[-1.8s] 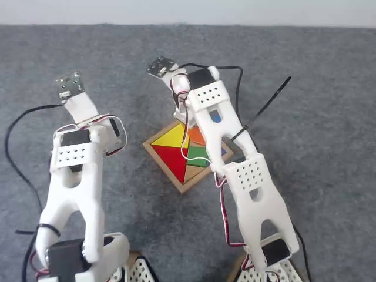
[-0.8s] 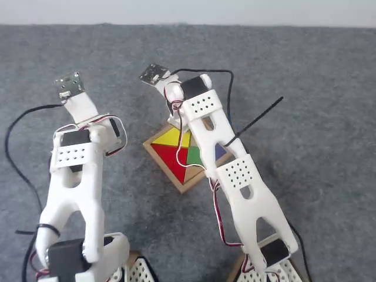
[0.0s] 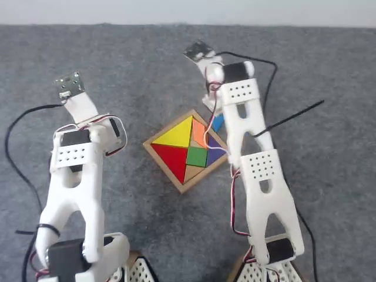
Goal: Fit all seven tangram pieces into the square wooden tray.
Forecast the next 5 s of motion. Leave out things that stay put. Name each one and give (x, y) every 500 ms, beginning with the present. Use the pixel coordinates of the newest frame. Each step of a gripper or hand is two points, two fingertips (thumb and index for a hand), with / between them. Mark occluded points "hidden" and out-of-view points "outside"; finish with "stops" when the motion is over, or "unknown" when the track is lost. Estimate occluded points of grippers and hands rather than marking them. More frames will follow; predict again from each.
square wooden tray: (188, 150) (188, 150) (188, 150) (188, 150) (188, 150) (188, 150) (188, 150) (188, 150) (188, 150) (188, 152) (187, 158)
orange parallelogram: (200, 133) (199, 132) (197, 129) (197, 129) (197, 129) (197, 129) (197, 129) (197, 129) (197, 129) (197, 131) (200, 141)
green square: (197, 156) (197, 157) (196, 158) (196, 158) (196, 158) (196, 158) (196, 158) (196, 158) (196, 158) (195, 160) (192, 167)
purple triangle: (214, 151) (214, 151) (214, 151) (214, 151) (214, 151) (214, 151) (214, 151) (214, 151) (214, 151) (214, 153) (211, 165)
small brown triangle: (192, 172) (191, 172) (191, 173) (191, 173) (191, 173) (191, 173) (191, 173) (191, 173) (191, 173) (190, 174) (183, 180)
left gripper: (100, 152)/(108, 149) (100, 152)/(108, 149) (100, 152)/(108, 149) (100, 152)/(108, 149) (100, 152)/(108, 149) (105, 154)/(112, 152) (110, 165)/(117, 165) (115, 186)/(122, 187) (115, 187)/(121, 188) (113, 178)/(120, 179) (114, 176)/(121, 177)
right gripper: (218, 115)/(224, 111) (215, 122)/(221, 119) (204, 137)/(210, 133) (206, 123)/(213, 120) (207, 120)/(213, 117) (230, 124)/(237, 120) (245, 143)/(251, 139) (246, 162)/(252, 158) (232, 152)/(238, 148) (204, 138)/(211, 134) (207, 144)/(214, 141)

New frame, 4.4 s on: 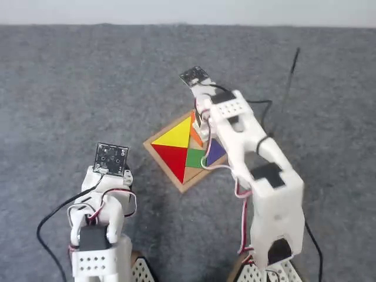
square wooden tray: (188, 150) (188, 157) (187, 163) (187, 168) stops
orange parallelogram: (197, 129) (200, 139) (202, 150) (205, 157) (206, 160) (206, 160) (209, 161) (207, 157) (206, 152) (207, 147) (206, 146)
large yellow triangle: (177, 136) (180, 140) (182, 145) (185, 149) stops
large red triangle: (174, 159) (171, 162) (168, 165) (168, 167) stops
green square: (196, 158) (192, 166) (189, 173) (187, 179) stops
purple triangle: (214, 151) (211, 163) (209, 175) (207, 183) stops
small brown triangle: (191, 173) (184, 179) (177, 185) (173, 189) stops
left gripper: (113, 178)/(120, 179) (114, 176)/(121, 177) (114, 175)/(121, 176) (123, 176)/(131, 177) (146, 183)/(154, 184) (149, 178)/(157, 179) stops
right gripper: (204, 136)/(211, 133) (207, 143)/(214, 140) (209, 149)/(217, 146) (210, 153)/(218, 150) (208, 154)/(217, 150) (199, 160)/(209, 153) (205, 164)/(216, 155) (206, 163)/(216, 153) (207, 159)/(216, 148) (207, 154)/(216, 143) (206, 153)/(215, 142)

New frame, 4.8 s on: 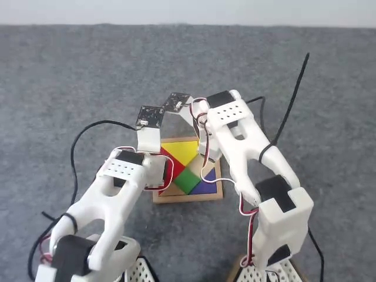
square wooden tray: (187, 169) (187, 169) (187, 169) (182, 170) (176, 170) (175, 167) stops
orange parallelogram: (207, 146) (205, 146) (203, 145) (199, 145) (195, 144) (193, 143) (192, 142) (193, 141) (193, 141) (198, 146) (197, 161)
large yellow triangle: (184, 150) (184, 150) (184, 150) (181, 151) (177, 152) (179, 150) stops
large red triangle: (167, 169) (167, 169) (167, 169) (163, 167) (158, 165) (157, 160) (157, 155) stops
green square: (187, 180) (187, 181) (187, 181) (180, 181) (173, 182) (169, 178) (166, 174) stops
purple triangle: (207, 184) (207, 185) (207, 185) (199, 188) (190, 190) (184, 189) (180, 187) stops
small brown triangle: (173, 190) (173, 191) (173, 191) (165, 190) (158, 188) (153, 182) (149, 176) stops
left gripper: (148, 178)/(156, 179) (147, 178)/(155, 179) (146, 179)/(153, 180) (144, 181)/(152, 182) (143, 183)/(151, 185) (128, 180)/(136, 179) (114, 176)/(122, 174) stops
right gripper: (207, 153)/(216, 142) (204, 152)/(214, 142) (202, 152)/(211, 141) (200, 152)/(209, 140) (198, 152)/(207, 140) (198, 151)/(206, 139) (199, 150)/(206, 138) (203, 152)/(210, 138) (198, 140)/(209, 129) (198, 149)/(207, 137) (197, 161)/(204, 148)

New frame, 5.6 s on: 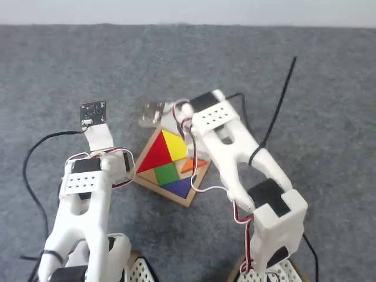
orange parallelogram: (195, 163) (196, 164) (200, 161) (199, 164) (198, 168) (198, 170) (198, 173) (197, 175) (202, 179) (203, 178) (203, 172)
right gripper: (202, 160)/(207, 147) (202, 168)/(205, 153) (206, 167)/(206, 153) (205, 169)/(202, 155) (205, 170)/(198, 158) (205, 171)/(197, 161) (205, 173)/(196, 164) (205, 175)/(196, 166) (209, 176)/(199, 169) (210, 175)/(200, 168) (211, 171)/(202, 161)

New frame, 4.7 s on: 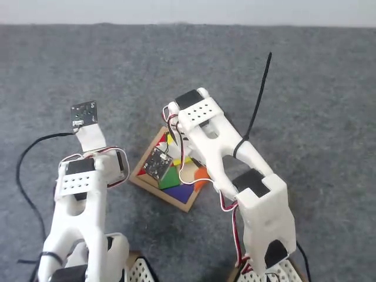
orange parallelogram: (201, 177) (203, 169) (207, 166) (211, 163) (211, 163) (209, 160) (209, 160) (209, 161) (209, 162) (211, 161) (214, 160)
left gripper: (107, 175)/(115, 173) (108, 170)/(116, 169) (104, 158)/(111, 156) (100, 146)/(106, 144) (99, 159)/(105, 157) (98, 165)/(104, 162) (100, 173)/(107, 170) stops
right gripper: (209, 174)/(199, 166) (212, 169)/(203, 158) (212, 169)/(211, 157) (213, 170)/(218, 156) (211, 170)/(219, 157) (210, 168)/(219, 155) (210, 168)/(219, 155) (210, 169)/(219, 155) (210, 170)/(219, 157) stops

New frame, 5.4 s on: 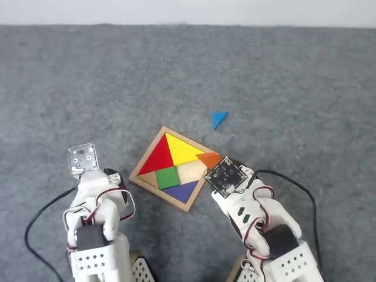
orange parallelogram: (213, 161) (213, 161) (214, 160) (207, 165) (199, 170) (191, 176) (197, 173) (206, 182) hidden (169, 204) (169, 204)
left gripper: (100, 173)/(107, 170) (100, 173)/(107, 170) (100, 173)/(107, 170) (100, 173)/(107, 170) (100, 173)/(107, 170) (100, 173)/(107, 170) (100, 173)/(107, 170) (100, 173)/(107, 170) (100, 173)/(107, 170) (106, 171)/(113, 169) (111, 170)/(118, 168)
right gripper: (210, 169)/(222, 157) (210, 169)/(222, 157) (211, 168)/(223, 156) (207, 170)/(211, 159) (203, 172)/(199, 163) (199, 173)/(187, 166) (204, 171)/(194, 163) (215, 178)/(204, 171) (190, 193)/(181, 183) (180, 208)/(171, 190) (196, 201)/(190, 182)
human hand: outside outside outside outside outside outside outside outside (146, 247)/(143, 214) (161, 233)/(159, 209) (165, 216)/(169, 215)

